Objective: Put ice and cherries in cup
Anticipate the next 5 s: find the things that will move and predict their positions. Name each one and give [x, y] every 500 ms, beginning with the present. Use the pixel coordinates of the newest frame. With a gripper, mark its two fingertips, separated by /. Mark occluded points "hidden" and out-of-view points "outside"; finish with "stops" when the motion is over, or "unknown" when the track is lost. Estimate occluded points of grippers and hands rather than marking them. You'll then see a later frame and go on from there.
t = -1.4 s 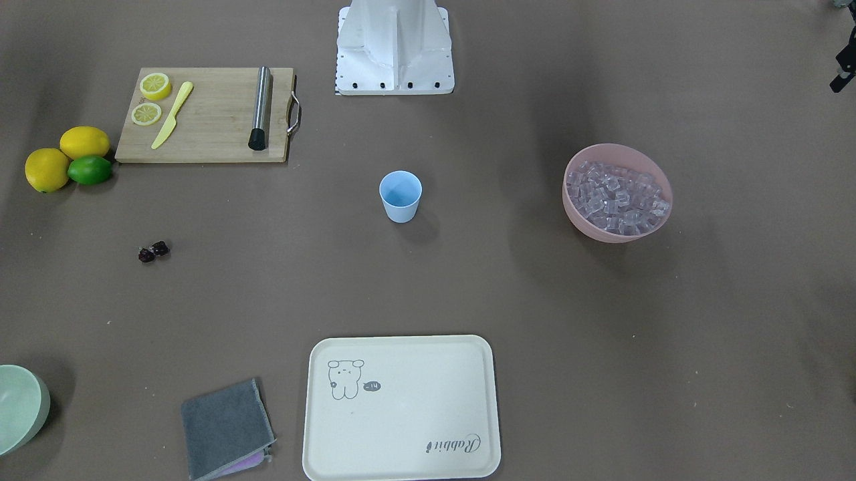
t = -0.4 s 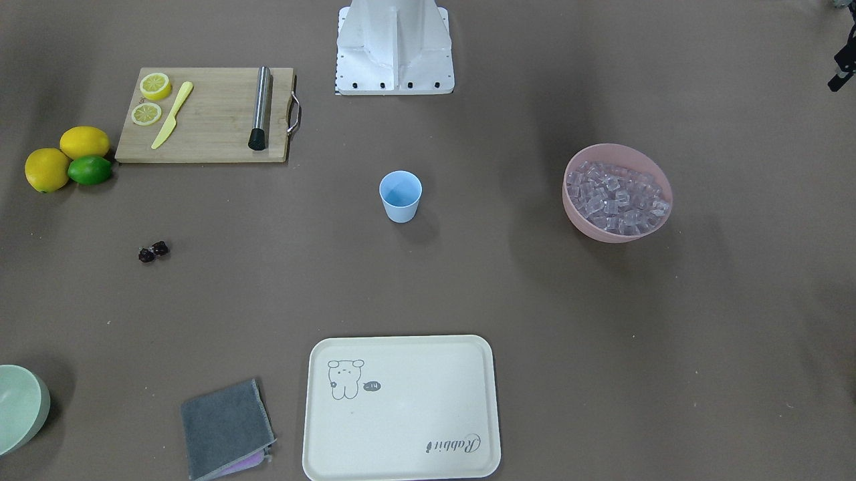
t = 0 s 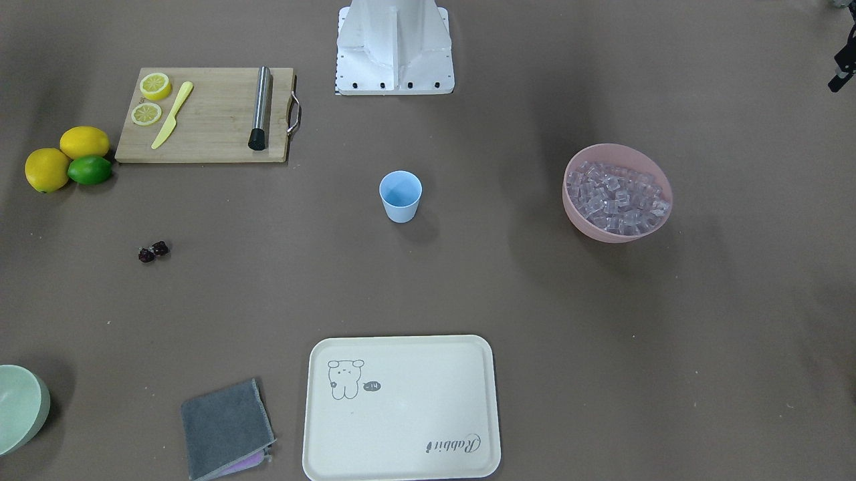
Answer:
robot's left gripper: outside/[833, 90] outside/[833, 92] outside/[832, 92] outside/[831, 92] outside/[823, 89] [797, 109]/[753, 99] [688, 144]/[644, 139] [642, 178]/[604, 178] [627, 181]/[593, 184] [624, 184]/[596, 187] [617, 185]/[599, 187]

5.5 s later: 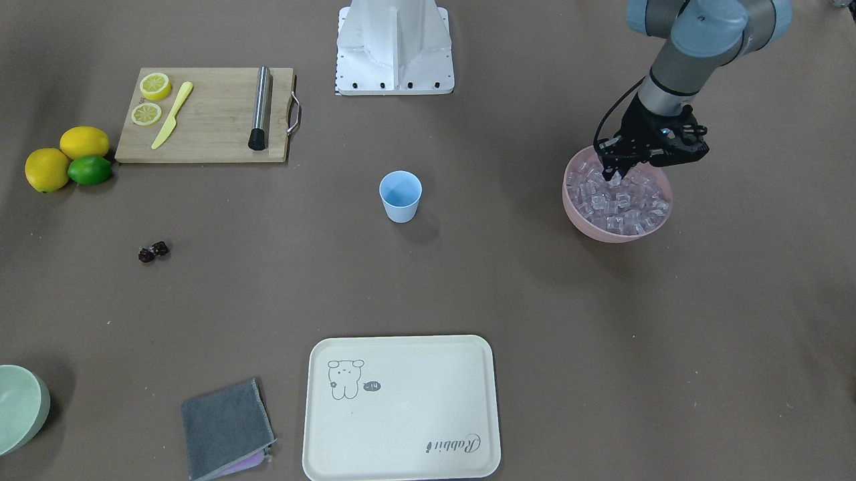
clear ice cube: [615, 178] [549, 165] [487, 176] [426, 191] [401, 199] stops
robot's left gripper: [616, 176]/[606, 178] [566, 161]/[554, 163] [452, 163]/[440, 164] [413, 175]/[401, 177] [422, 166]/[379, 171] [484, 157]/[437, 160] [592, 154]/[546, 156] [640, 150]/[594, 152] [647, 159]/[603, 165] [686, 179]/[647, 193] [675, 192]/[650, 214]

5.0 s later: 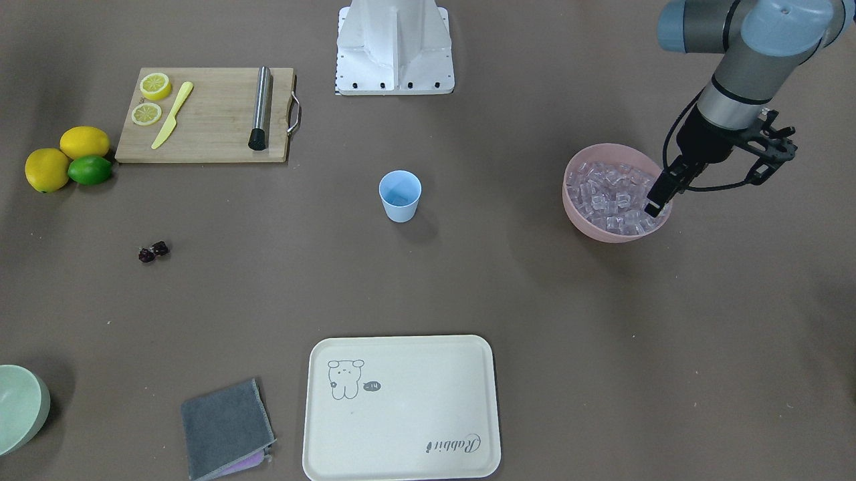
robot's left gripper: [675, 192]/[650, 213] [666, 191]/[648, 215] [672, 187]/[656, 212] [667, 185]/[651, 211] [656, 184]/[641, 208] [657, 187]/[644, 208] [666, 186]/[654, 206] [665, 189]/[656, 210] [673, 197]/[670, 220] [668, 200]/[667, 224] [666, 193]/[667, 219]

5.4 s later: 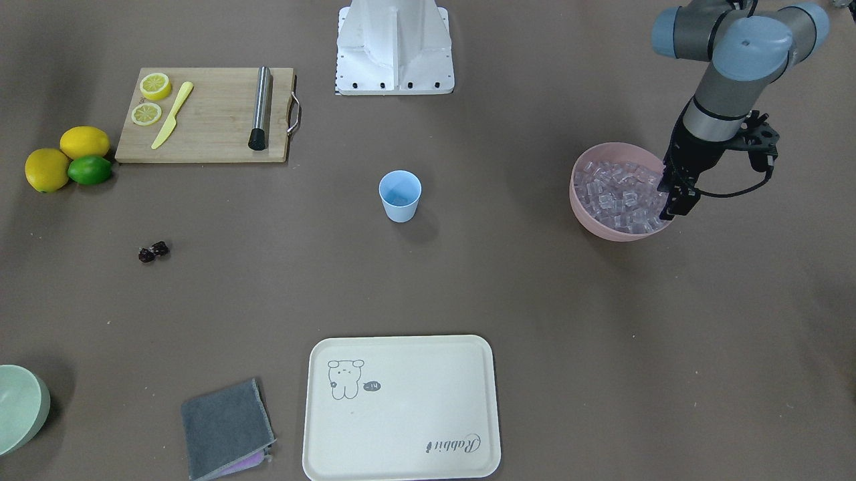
clear ice cube: [667, 210] [667, 210] [665, 211] [617, 195] [552, 174] [486, 153] [454, 167] [424, 184] [397, 200] stops
robot's left gripper: [663, 192]/[665, 218] [663, 193]/[664, 217] [660, 196]/[661, 211] [660, 191]/[661, 202] [630, 163]/[629, 173] [490, 143]/[485, 152] [409, 156]/[400, 164] [397, 173]/[387, 180] [414, 159]/[385, 176] [514, 147]/[474, 155] [598, 147]/[554, 150]

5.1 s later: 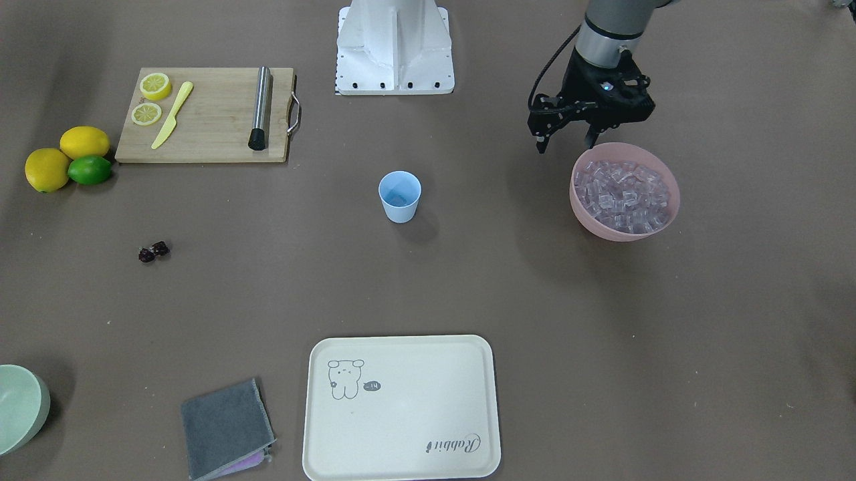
robot's left gripper: [608, 147]/[565, 150] [639, 154]/[597, 152] [637, 158]/[595, 157] [643, 170]/[603, 169] [654, 205]/[612, 204] [654, 207]/[615, 209] [654, 207]/[616, 212] [660, 213]/[623, 219] [665, 217]/[633, 223] stops

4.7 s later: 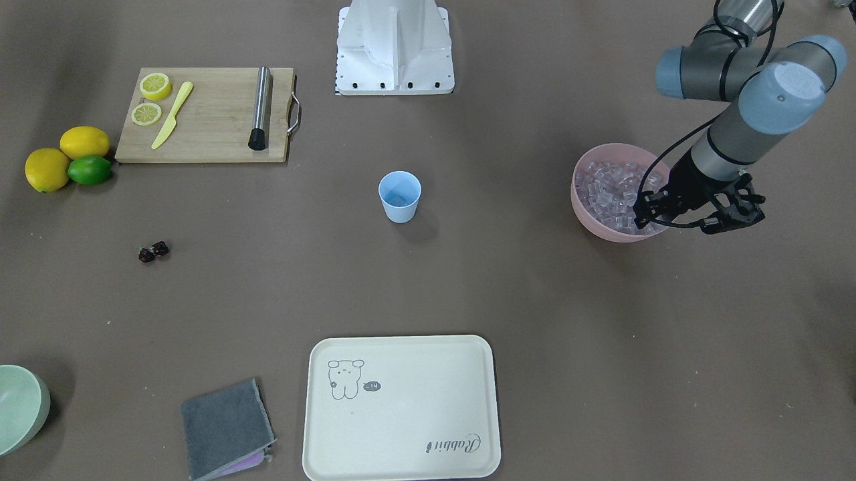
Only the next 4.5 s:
clear ice cube: [619, 208] [619, 208] [619, 208] [619, 208] [619, 208] [618, 210] [617, 212] [606, 205] [584, 191] [562, 176]
robot's left gripper: [662, 219]/[638, 224] [657, 221]/[643, 223] [653, 213]/[653, 213] [652, 215]/[643, 217] [656, 214]/[623, 220] [648, 213]/[615, 220] [628, 209]/[607, 213] [635, 191]/[613, 194] [643, 178]/[621, 182] [575, 170]/[552, 173]

